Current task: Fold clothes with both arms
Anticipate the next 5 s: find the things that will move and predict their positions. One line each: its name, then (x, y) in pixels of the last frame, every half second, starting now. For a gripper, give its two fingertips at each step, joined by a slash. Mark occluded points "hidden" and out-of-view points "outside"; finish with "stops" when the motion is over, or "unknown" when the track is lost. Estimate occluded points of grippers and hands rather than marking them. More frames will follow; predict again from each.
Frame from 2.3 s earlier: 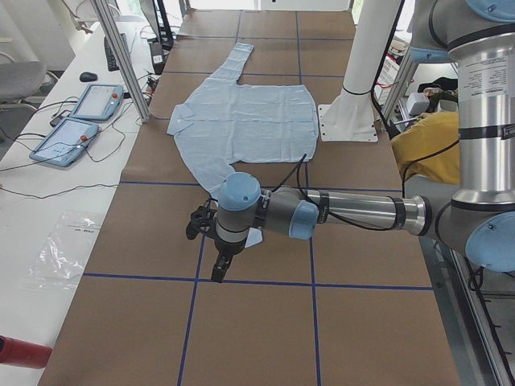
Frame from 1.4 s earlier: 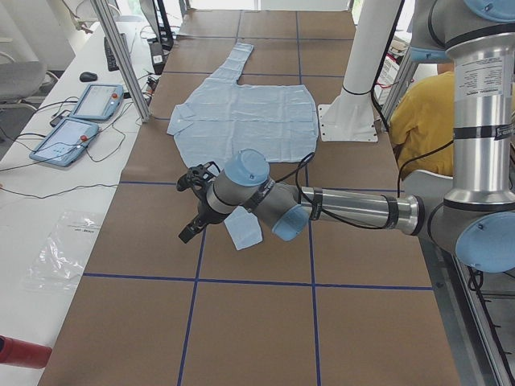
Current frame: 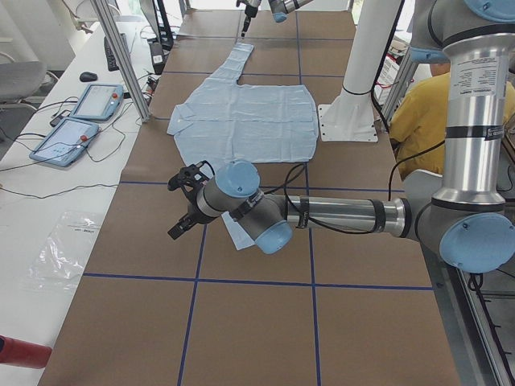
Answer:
robot's left gripper: (174, 233)/(197, 214) (177, 235)/(199, 216) (179, 238)/(201, 219) (179, 246)/(201, 227) (184, 240)/(205, 219) (188, 240)/(208, 218) stops
robot's right gripper: (243, 37)/(243, 33) (247, 44)/(248, 41) (247, 48)/(248, 45) (246, 47)/(246, 47) (235, 40)/(235, 40) (212, 41)/(212, 41) (212, 72)/(212, 72) (212, 100)/(212, 100) (219, 117)/(219, 117) (224, 123)/(225, 120) (206, 105)/(211, 96)

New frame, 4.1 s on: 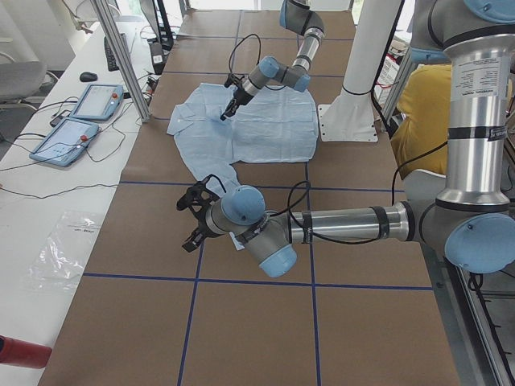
robot's left gripper: (189, 242)/(208, 220) (189, 242)/(209, 220) (189, 240)/(208, 217) (211, 255)/(223, 229) (228, 249)/(235, 224) (241, 240)/(244, 220) (252, 238)/(253, 219) (255, 240)/(257, 221) (257, 241)/(259, 222) (257, 240)/(258, 227) (255, 231)/(255, 230)
robot's right gripper: (221, 119)/(221, 119) (222, 123)/(224, 117) (202, 96)/(207, 87) (201, 46)/(203, 39) (216, 21)/(215, 15) (223, 18)/(223, 12) stops

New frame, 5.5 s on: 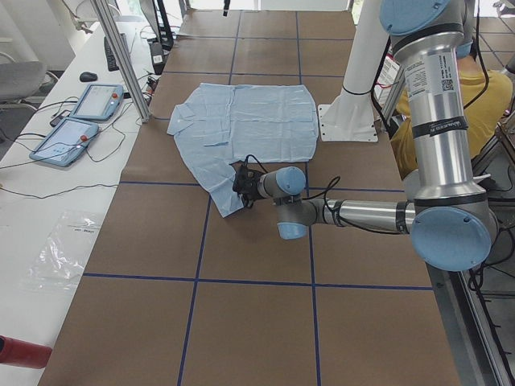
light blue shirt: (239, 133) (240, 129) (242, 125) stops
robot's left gripper: (241, 196)/(241, 195) (217, 136)/(217, 136) (210, 98)/(210, 98) (227, 93)/(227, 92) (242, 95)/(242, 94) (242, 101)/(245, 88) (240, 108)/(245, 93) (247, 121)/(254, 105) (275, 142)/(277, 126) (297, 160)/(297, 144) (305, 162)/(304, 150)
robot's right gripper: (225, 17)/(225, 11) (225, 17)/(225, 11) (226, 18)/(226, 12) (226, 18)/(226, 12) (226, 18)/(226, 12) (226, 18)/(226, 12) (228, 24)/(229, 18) (244, 40)/(246, 34) (265, 57)/(268, 50) (272, 64)/(275, 57) (273, 64)/(275, 58)

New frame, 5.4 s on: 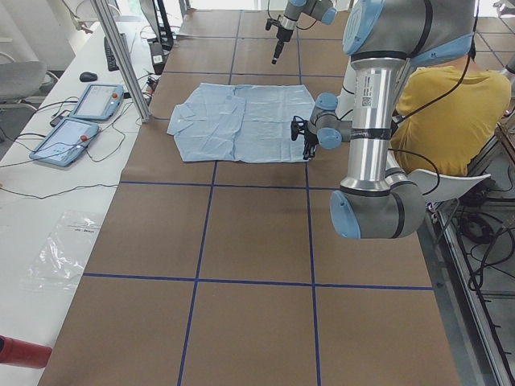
robot's right gripper: (273, 64)/(276, 58) (274, 65)/(276, 58) (274, 65)/(276, 59) (276, 66)/(278, 60) (283, 71)/(286, 64) (294, 79)/(295, 74) (297, 83)/(298, 80) (300, 86)/(300, 83) (302, 87)/(303, 85) stops

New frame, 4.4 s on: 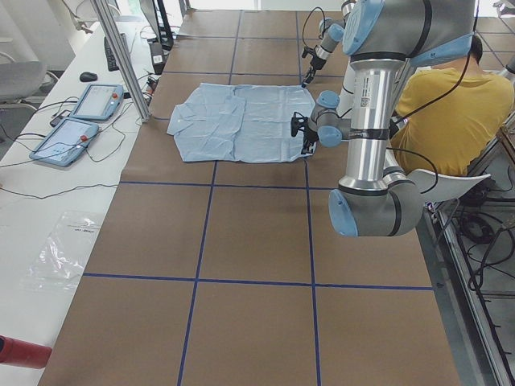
light blue shirt: (244, 123) (244, 123) (246, 122) (250, 119) (254, 117) (253, 117) (247, 120) (241, 122) stops
robot's left gripper: (303, 153)/(303, 153) (303, 154)/(303, 154) (303, 153)/(303, 153) (305, 140)/(305, 140) (322, 111)/(322, 111) (312, 102)/(312, 102) (273, 116)/(273, 116) (243, 118)/(243, 118) (222, 140)/(222, 140) (215, 152)/(215, 152) (215, 154)/(215, 154)
robot's right gripper: (303, 88)/(303, 85) (303, 88)/(304, 87) (304, 89)/(304, 89) (303, 81)/(303, 81) (311, 59)/(311, 59) (307, 46)/(307, 46) (277, 53)/(277, 53) (245, 52)/(245, 52) (222, 70)/(222, 70) (218, 77)/(218, 77) (217, 80)/(218, 79)

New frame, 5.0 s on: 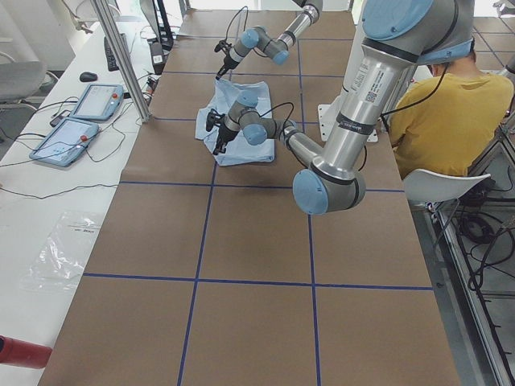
light blue shirt: (238, 125) (238, 125) (238, 125) (238, 125) (238, 125) (238, 125) (233, 130) (226, 138) (219, 144) (215, 145) (211, 146)
robot's left gripper: (215, 154)/(215, 154) (216, 155)/(218, 148) (240, 160)/(243, 143) (265, 161)/(266, 146) (268, 161)/(268, 150) (270, 156)/(270, 154) (261, 159)/(261, 159) (210, 175)/(210, 175) (166, 168)/(166, 168) (159, 154)/(159, 153) (151, 168)/(161, 157)
robot's right gripper: (217, 80)/(218, 79) (215, 82)/(220, 77) (217, 81)/(222, 73) (217, 80)/(222, 73) (217, 80)/(222, 73) (217, 81)/(222, 73) (218, 82)/(223, 74) (220, 84)/(225, 76) (220, 85)/(225, 77) (220, 86)/(225, 79) (216, 91)/(222, 85)

